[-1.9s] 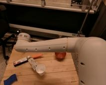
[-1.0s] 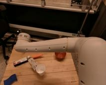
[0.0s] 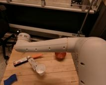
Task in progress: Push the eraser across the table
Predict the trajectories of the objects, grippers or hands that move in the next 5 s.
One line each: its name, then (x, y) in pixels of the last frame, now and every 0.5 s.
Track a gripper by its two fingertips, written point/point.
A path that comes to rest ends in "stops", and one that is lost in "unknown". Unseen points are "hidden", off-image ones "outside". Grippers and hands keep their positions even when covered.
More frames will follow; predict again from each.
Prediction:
black and white eraser: (21, 62) (21, 62) (21, 62) (21, 62) (21, 62) (21, 62) (21, 62) (21, 62) (21, 62) (22, 62) (25, 60)
orange carrot: (37, 56) (37, 56) (37, 56) (37, 56) (37, 56) (37, 56) (37, 56) (37, 56) (37, 56) (38, 57) (41, 57)
robot's right gripper: (34, 47)/(22, 55) (26, 53)/(15, 62) (17, 58)/(8, 66) (8, 64)/(6, 66) (6, 64)/(6, 65) (11, 62)/(11, 63) (12, 63)/(12, 63) (11, 64)/(11, 65) (10, 64)/(10, 65) (13, 64)/(12, 64) (16, 63)/(16, 64)

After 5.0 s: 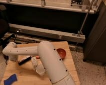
black and white eraser: (25, 60) (26, 58) (28, 56) (31, 54) (33, 53) (35, 52) (37, 51) (38, 51) (40, 52) (43, 53) (47, 56)
white tube: (34, 62) (34, 62) (34, 62) (35, 62) (35, 61) (35, 61) (36, 62) (37, 62) (37, 62) (38, 63) (40, 64)
orange carrot: (41, 57) (41, 57) (42, 57) (42, 57) (42, 58) (43, 58) (44, 59) (45, 60) (46, 62) (46, 64) (46, 68)
robot's right gripper: (16, 63)/(16, 64) (20, 62)/(20, 63) (23, 60)/(22, 61) (26, 58)/(26, 58) (28, 56)/(28, 57) (30, 54)/(30, 54) (33, 53)/(33, 53) (35, 53)/(35, 53) (37, 53)/(37, 53) (40, 54)/(40, 55) (43, 57)/(43, 57)

